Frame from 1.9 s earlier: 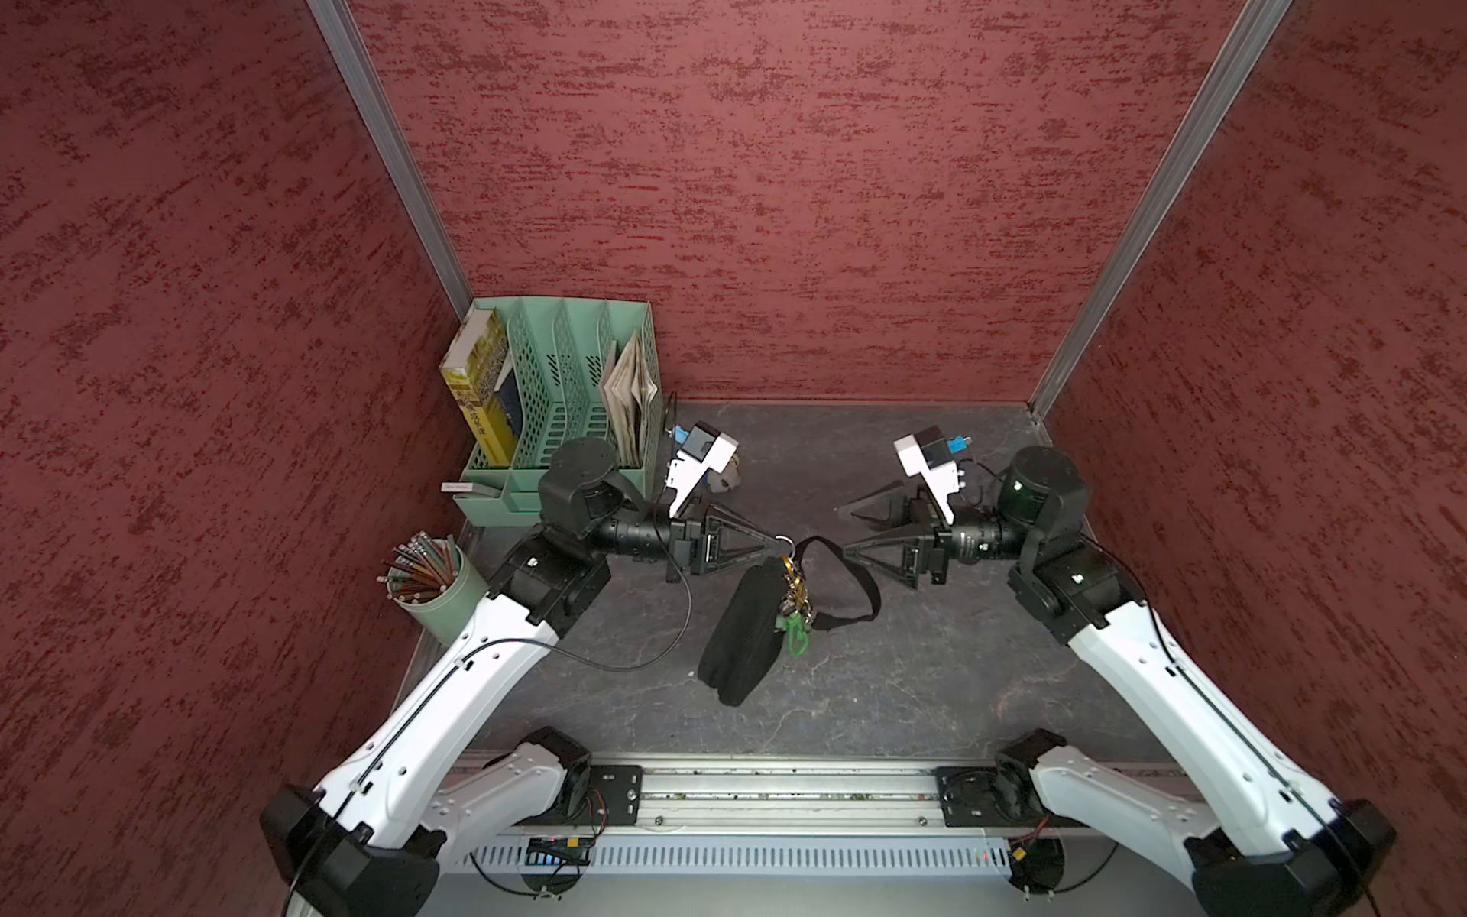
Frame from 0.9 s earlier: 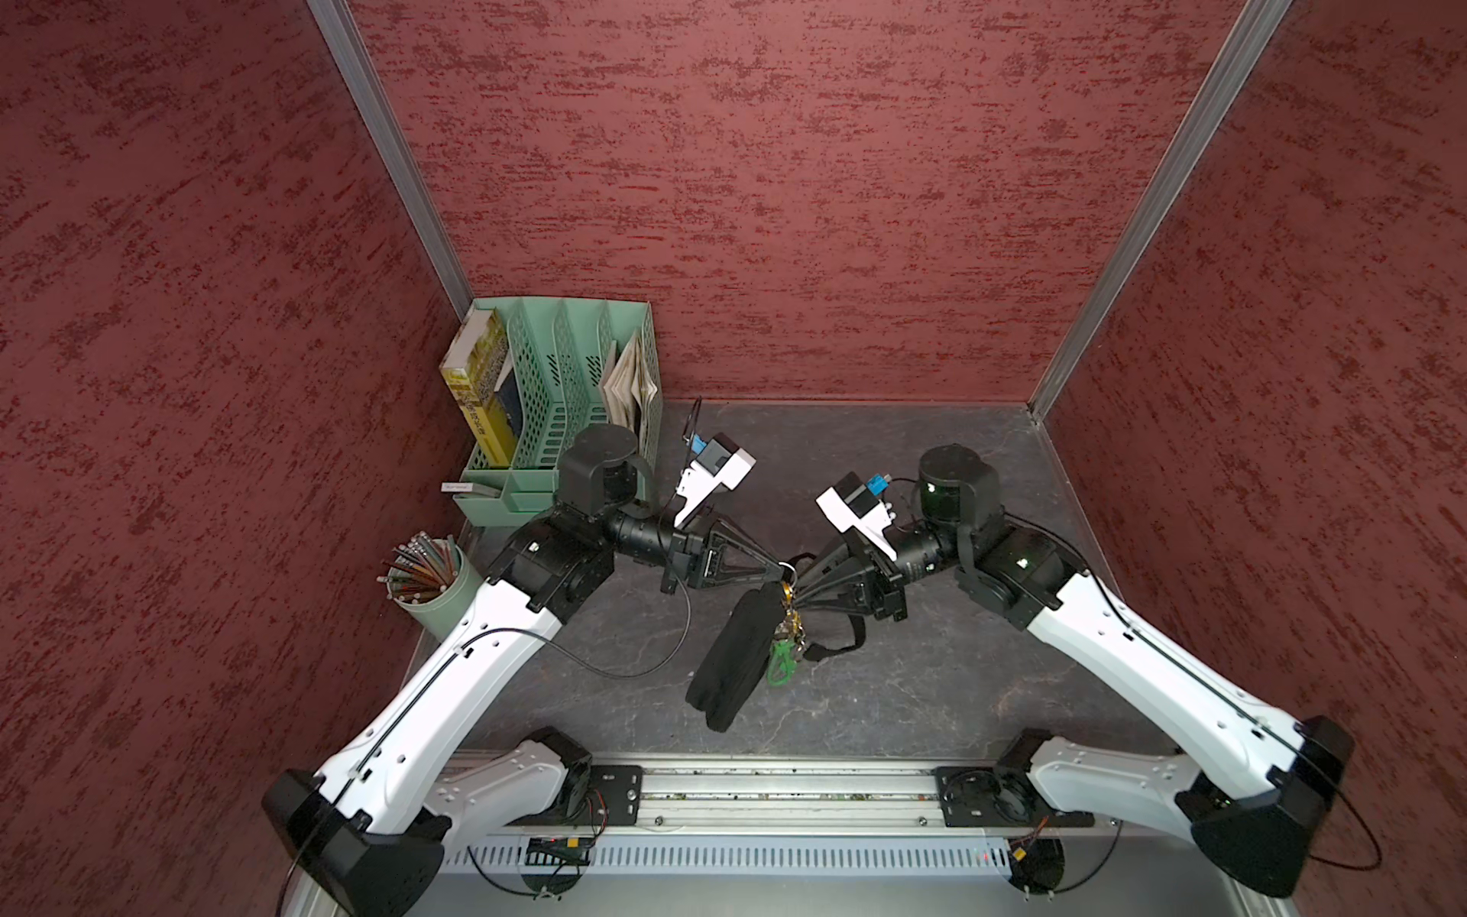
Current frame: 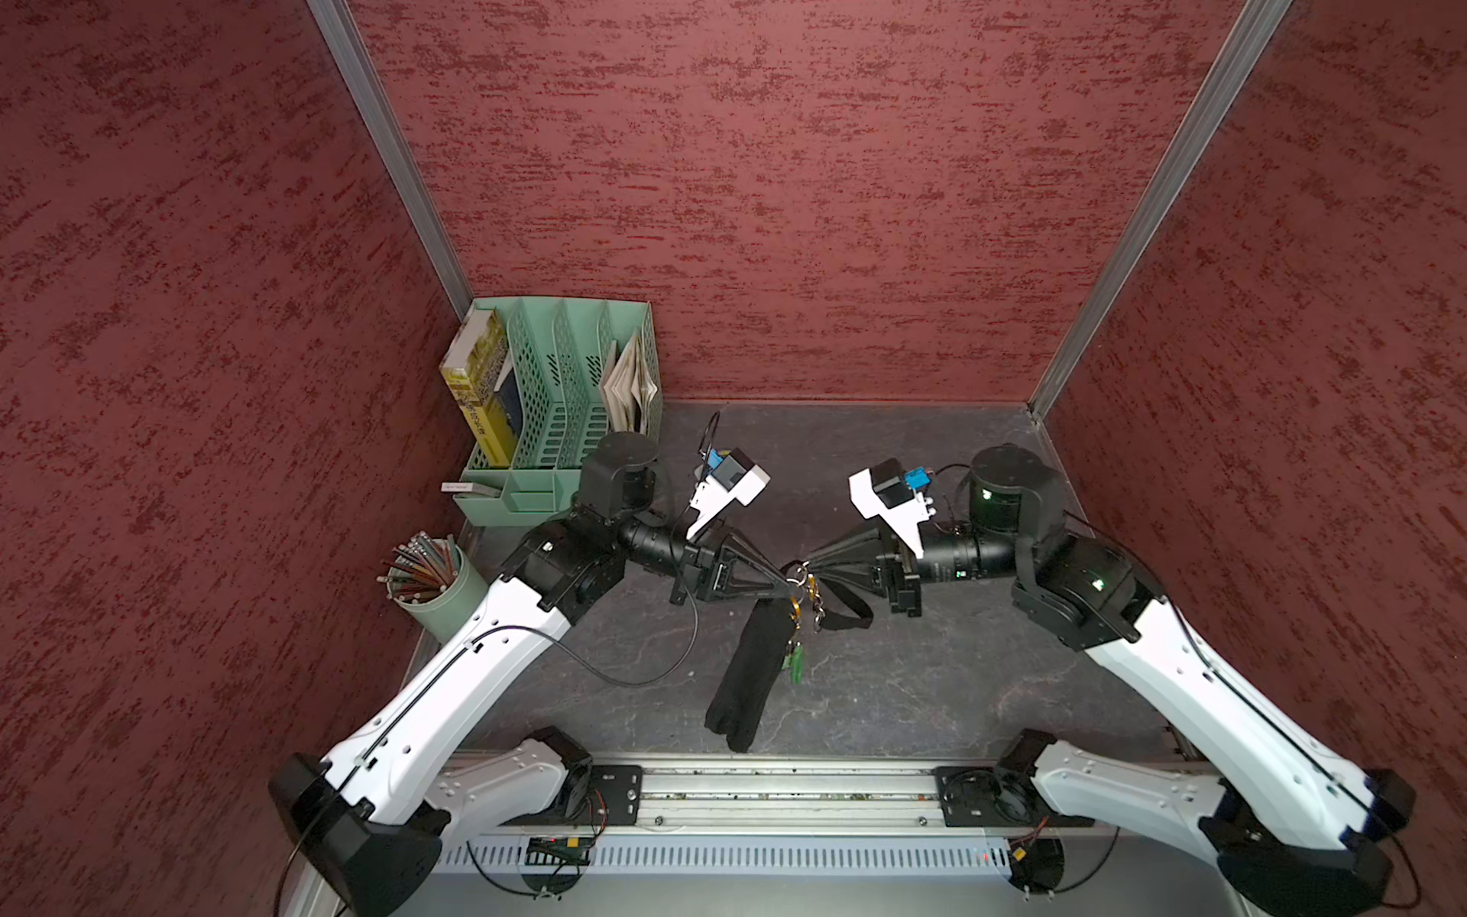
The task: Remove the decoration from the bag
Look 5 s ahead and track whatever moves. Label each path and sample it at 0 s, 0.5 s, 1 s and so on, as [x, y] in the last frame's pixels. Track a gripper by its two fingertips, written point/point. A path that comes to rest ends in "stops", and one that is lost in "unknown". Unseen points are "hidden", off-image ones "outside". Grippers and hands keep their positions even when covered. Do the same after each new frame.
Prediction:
black shoulder bag: [754, 660] [784, 672] [795, 649] [798, 635] [793, 637] [773, 685] [776, 681] [783, 680] [793, 682] [803, 685] [816, 694]
green keychain charm with gold carabiner: [798, 640] [821, 646] [830, 621] [828, 610] [825, 608] [821, 665] [824, 662] [835, 663] [851, 669] [867, 674] [875, 676]
robot's left gripper: [788, 591]/[788, 592] [809, 610]/[808, 610] [815, 573]/[815, 574] [809, 556]/[809, 556] [809, 570]/[809, 571] [808, 596]/[808, 597] [810, 598]/[809, 599] [813, 606]/[813, 607] [817, 609]/[817, 610] [817, 607]/[814, 615] [831, 600]/[818, 643]
robot's right gripper: [810, 562]/[810, 557] [772, 547]/[771, 523] [818, 514]/[832, 486] [825, 578]/[831, 559] [839, 638]/[833, 612] [855, 662]/[839, 620] [845, 653]/[831, 616] [834, 644]/[825, 618] [828, 639]/[824, 629] [862, 630]/[860, 623] [864, 625]/[862, 618]

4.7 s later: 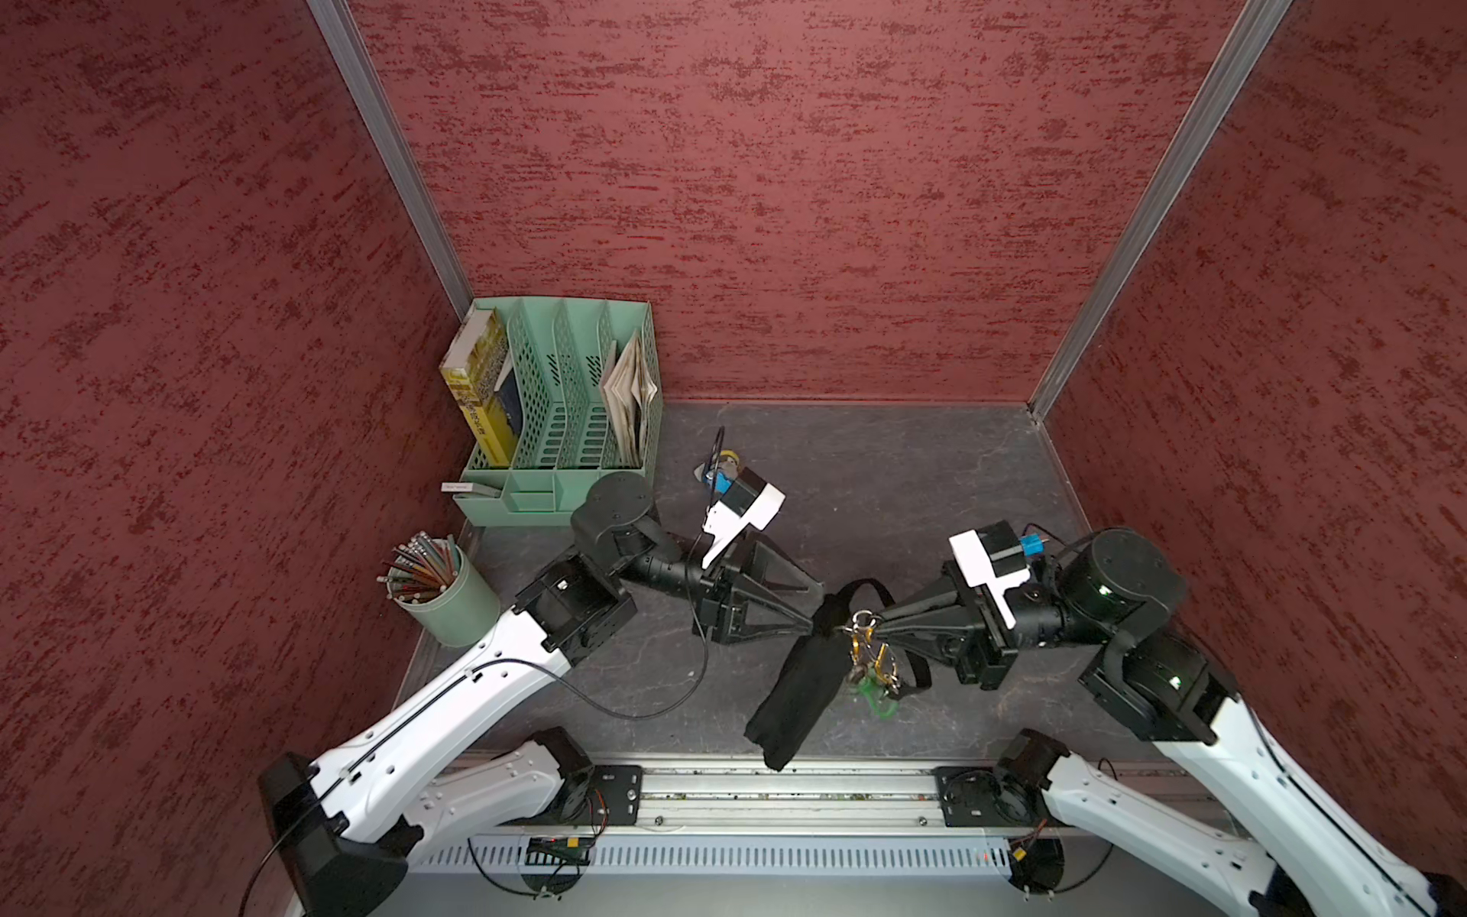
black shoulder bag: [807, 685] [821, 699] [836, 713] [836, 708] [819, 693] [831, 666] [818, 657] [808, 670] [801, 679] stops
green keychain charm with gold carabiner: [873, 676] [876, 676] [880, 676] [879, 667] [871, 666] [861, 646] [853, 633] [845, 647] [840, 656] stops
robot's left gripper: [821, 593]/[810, 627] [838, 615]/[829, 643] [838, 639]/[830, 660] [847, 639]/[839, 663] [855, 627]/[855, 630] [857, 591]/[858, 594] [844, 571]/[844, 574] [831, 606]/[830, 609] [831, 608]/[830, 611] [834, 589]/[827, 622] [808, 576]/[797, 633]
robot's right gripper: [868, 629]/[866, 622] [857, 631]/[854, 624] [867, 633]/[864, 626] [862, 625]/[859, 618] [845, 608]/[842, 601] [815, 594]/[801, 562] [863, 614]/[852, 565] [843, 608]/[836, 569] [821, 598]/[816, 573] [818, 587]/[818, 585] [821, 584]/[820, 582]

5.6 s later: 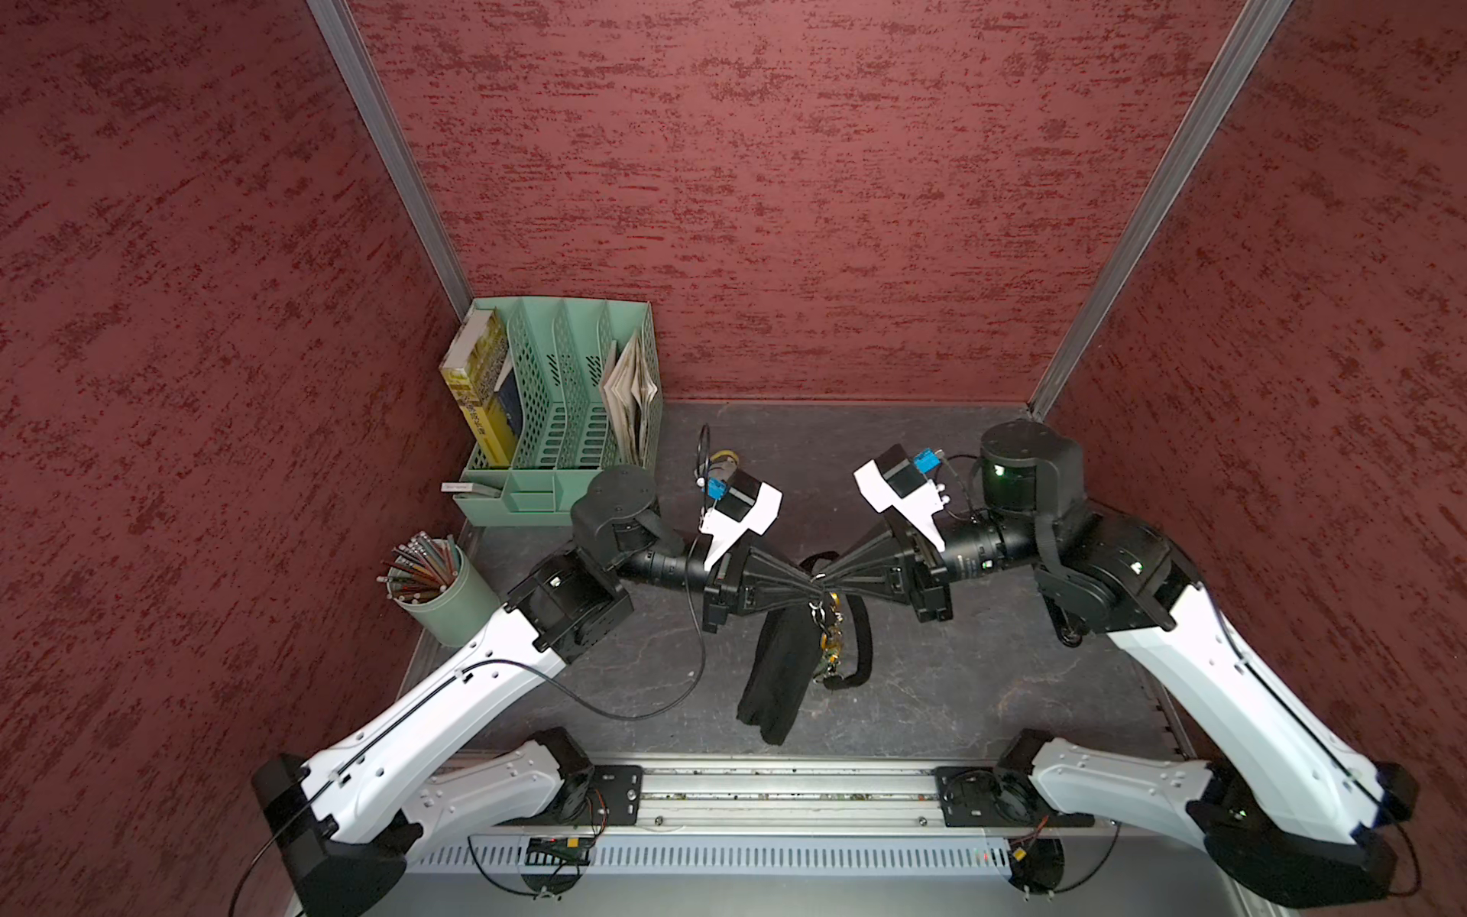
black shoulder bag: [789, 658] [783, 668] [769, 681] [769, 679] stops
robot's left gripper: [823, 591]/[822, 595] [811, 596]/[811, 598] [801, 614]/[801, 616] [803, 610]/[802, 612] [807, 599]/[807, 601] stops
robot's right gripper: [821, 583]/[820, 581] [840, 617]/[829, 581] [839, 639]/[817, 589] [824, 637]/[801, 597] [819, 639]/[803, 611] [817, 634]/[806, 612] [817, 631]/[810, 615] [815, 628]/[806, 608] [810, 617]/[805, 605] [813, 624]/[810, 613] [821, 627]/[818, 619]

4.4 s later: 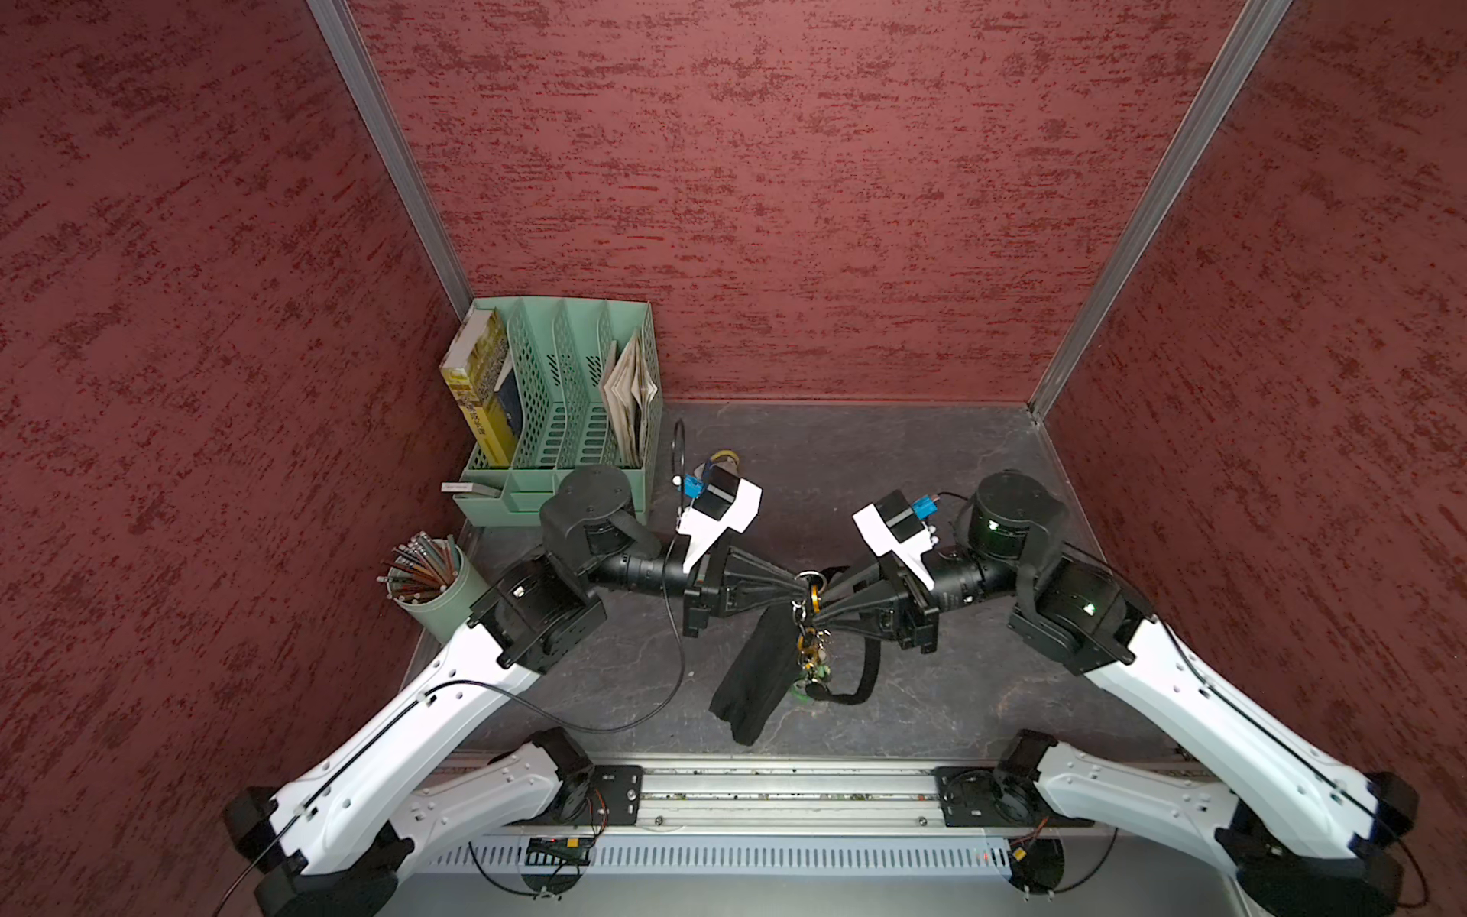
green keychain charm with gold carabiner: [814, 653] [816, 658] [818, 663] [826, 674] [831, 669] [832, 660] [835, 663] [840, 669] [837, 669] [828, 663] [821, 660]
robot's left gripper: [805, 587]/[804, 588] [805, 591]/[805, 593] [802, 597]/[802, 599] [816, 610]/[816, 612] [823, 615]/[823, 617] [824, 607]/[824, 609] [829, 614]/[829, 616] [817, 612]/[817, 614] [815, 609]/[815, 611] stops
robot's right gripper: [812, 622]/[808, 611] [821, 626]/[818, 617] [820, 632]/[817, 625] [824, 644]/[821, 638] [831, 641]/[828, 635] [829, 629]/[827, 623] [843, 640]/[840, 634] [848, 649]/[834, 617] [844, 647]/[828, 604] [836, 644]/[821, 593] [829, 645]/[816, 594]

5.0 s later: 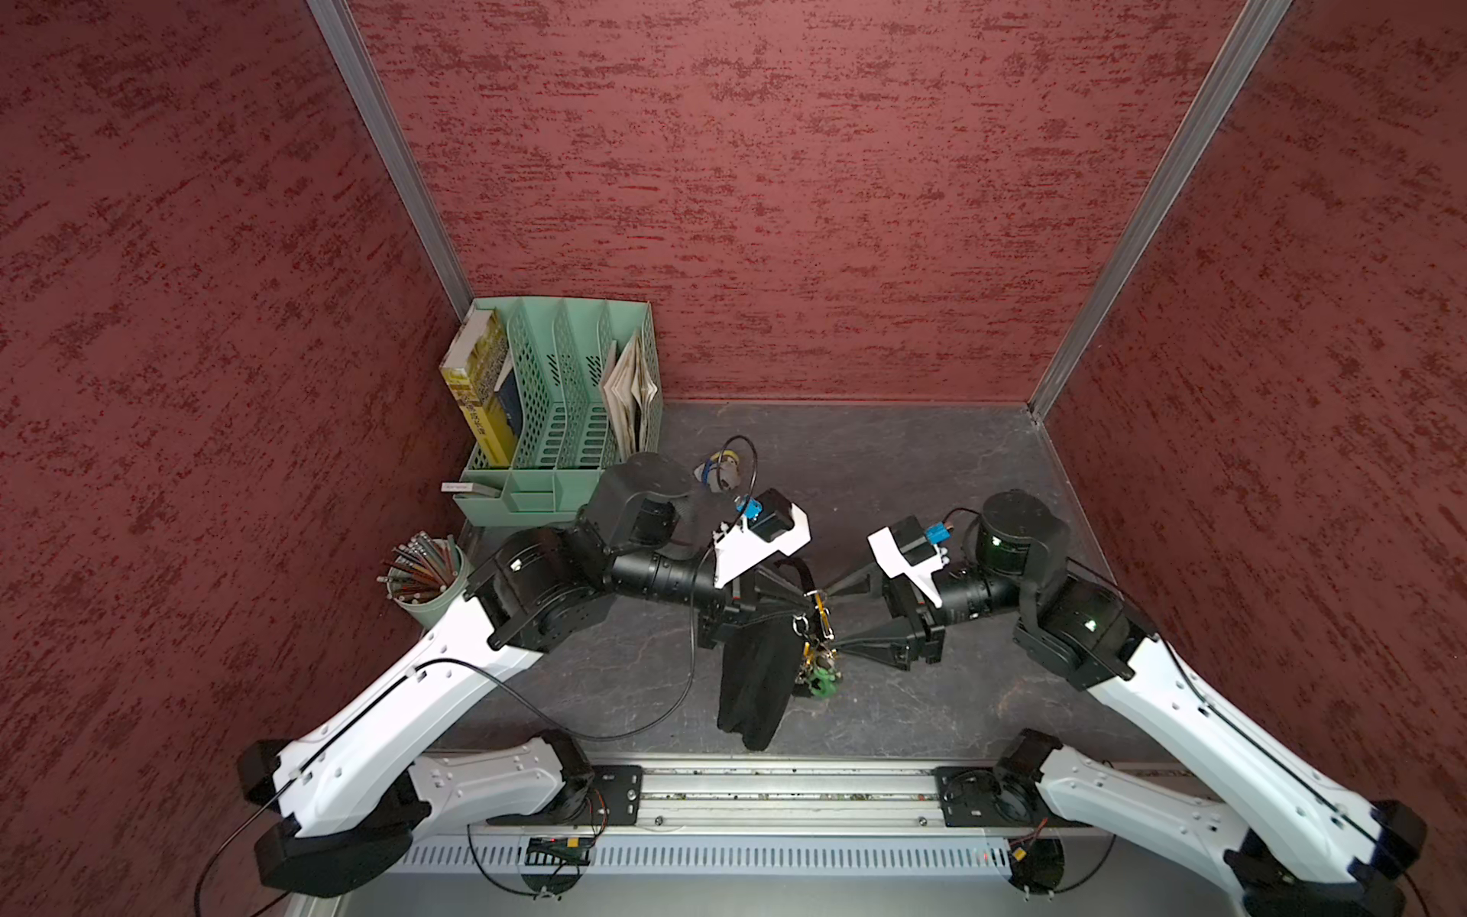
black shoulder bag: [763, 663] [761, 666] [759, 670] [761, 658] [738, 587] [724, 598] stops
green keychain charm with gold carabiner: [821, 660] [815, 709] [809, 758] stops
robot's left gripper: [806, 602]/[807, 604] [806, 600]/[806, 602] [789, 601]/[789, 603] [791, 585]/[791, 587] [758, 525]/[759, 525] [726, 520]/[761, 531] [709, 501]/[748, 509] [678, 503]/[722, 508] [565, 526]/[620, 509] [542, 529]/[598, 513] [558, 517]/[613, 507]
robot's right gripper: [829, 645]/[816, 594] [829, 648]/[817, 593] [817, 633]/[816, 625] [817, 625]/[816, 611] [828, 577]/[845, 554] [833, 578]/[863, 569] [801, 620]/[832, 621] [788, 648]/[832, 649] [888, 540]/[947, 544] [937, 514]/[995, 519] [943, 512]/[998, 518]

